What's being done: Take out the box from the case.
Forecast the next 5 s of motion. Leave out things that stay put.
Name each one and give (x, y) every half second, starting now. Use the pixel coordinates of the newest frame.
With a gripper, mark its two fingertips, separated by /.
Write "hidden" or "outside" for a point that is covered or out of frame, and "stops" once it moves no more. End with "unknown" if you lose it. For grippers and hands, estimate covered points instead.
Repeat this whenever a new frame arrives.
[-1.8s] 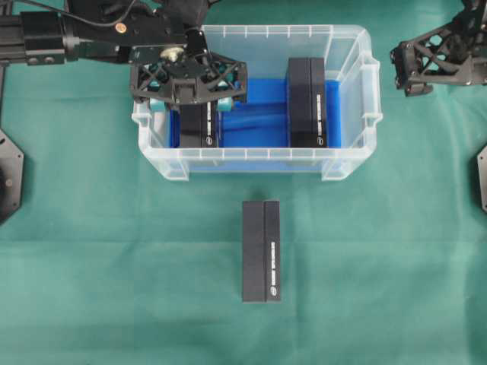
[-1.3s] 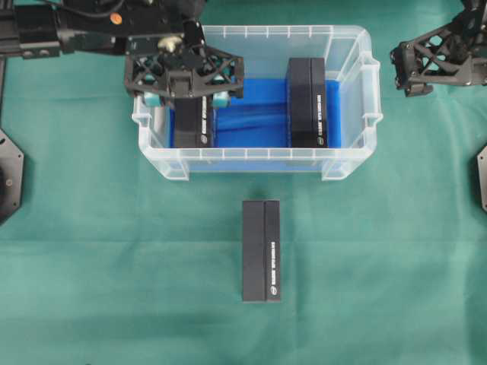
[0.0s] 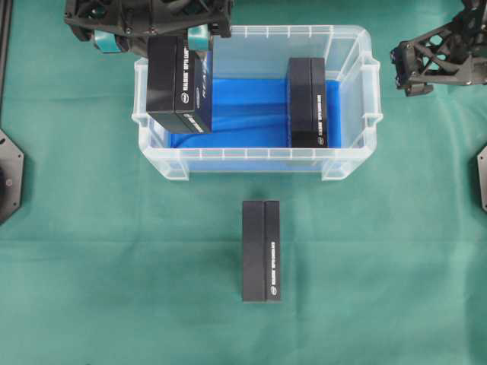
black RealSense box: (180, 76) (179, 76) (176, 96) (164, 144) (151, 203) (151, 230) (160, 230) (173, 236) (177, 240) (179, 241) (182, 242)
robot's left gripper: (154, 45)/(197, 44) (154, 45)/(197, 44) (152, 56)/(195, 56) (138, 124)/(183, 125) (122, 204)/(168, 206) (117, 219)/(163, 220) (136, 222)/(176, 224) (155, 230)/(190, 231) (160, 234)/(194, 236) (162, 237)/(197, 239) (152, 237)/(204, 240)
robot's right gripper: (402, 76)/(456, 75) (402, 76)/(456, 75) (403, 75)/(457, 74) (409, 73)/(463, 73) (412, 74)/(467, 73) stops

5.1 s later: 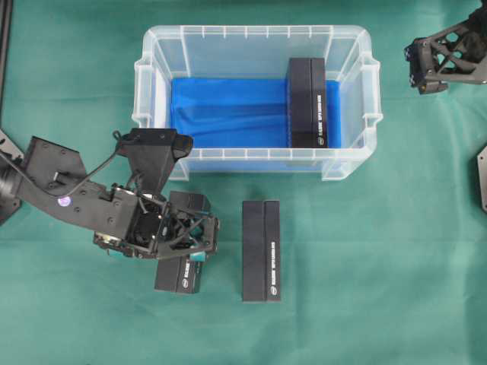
robot's left gripper: (152, 237)/(204, 241) (146, 230)/(200, 232) (119, 214)/(177, 214) (51, 208)/(108, 214) (32, 188)/(91, 191) (27, 112)/(86, 114) (23, 85)/(83, 86) (23, 86)/(82, 88) (27, 85)/(87, 86) stops
robot's right gripper: (413, 72)/(468, 71) (413, 72)/(468, 71) (413, 72)/(468, 71) (413, 72)/(468, 71) (416, 73)/(471, 72) (416, 74)/(471, 73) (416, 75)/(471, 74) (410, 73)/(465, 73) (342, 66)/(397, 65) (290, 70)/(345, 69) (288, 71)/(344, 71)

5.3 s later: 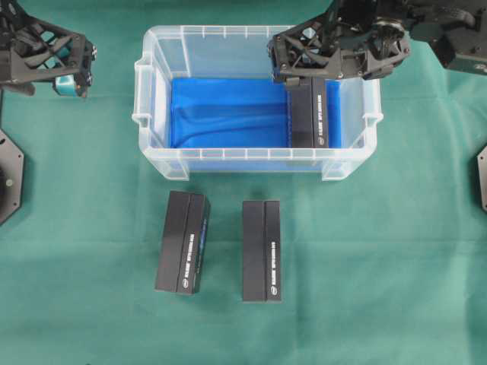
black RealSense box: (307, 104) (307, 104) (307, 104) (307, 104) (307, 104) (307, 104) (308, 104) (309, 104) (310, 103) (313, 100) (319, 93)
robot's right gripper: (289, 71)/(344, 71) (288, 71)/(344, 71) (289, 71)/(344, 71) (294, 83)/(347, 83) (288, 89)/(339, 89) (285, 95)/(335, 95) (281, 100)/(330, 101) (285, 103)/(322, 105) (287, 104)/(323, 106) (292, 92)/(332, 93) (303, 72)/(347, 74)

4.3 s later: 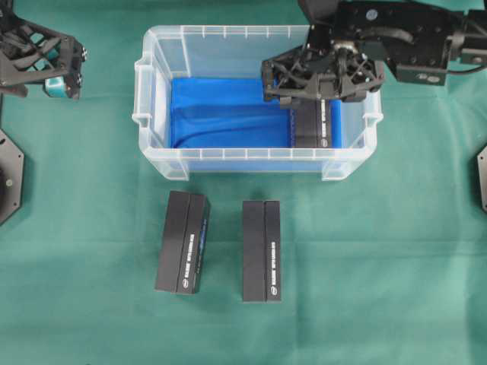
black RealSense box: (311, 103) (317, 96) (323, 89) (326, 85) (329, 81) (330, 80) (330, 82) (330, 107) (334, 164) (340, 229) (340, 238)
robot's right gripper: (291, 100)/(329, 101) (296, 79)/(339, 81) (304, 64)/(350, 67) (310, 55)/(357, 57) (310, 54)/(357, 57) (310, 53)/(358, 56) (310, 52)/(358, 54) (305, 80)/(354, 80) (309, 143)/(359, 142) (321, 215)/(373, 216) (323, 217)/(374, 218)

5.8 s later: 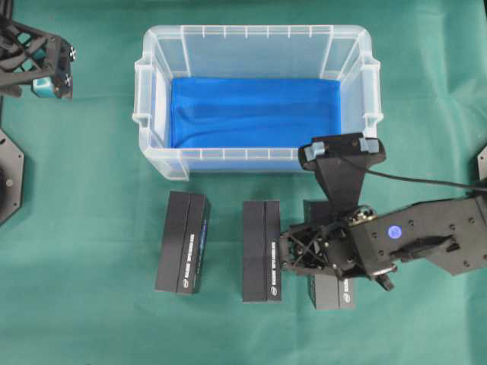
robot's right gripper: (312, 240)/(354, 241) (315, 246)/(354, 247) (313, 248)/(369, 250) (313, 248)/(368, 250) (324, 231)/(387, 235) (331, 226)/(398, 228) (395, 208)/(462, 209) (429, 196)/outside (423, 152)/outside (427, 88)/outside (433, 67)/outside

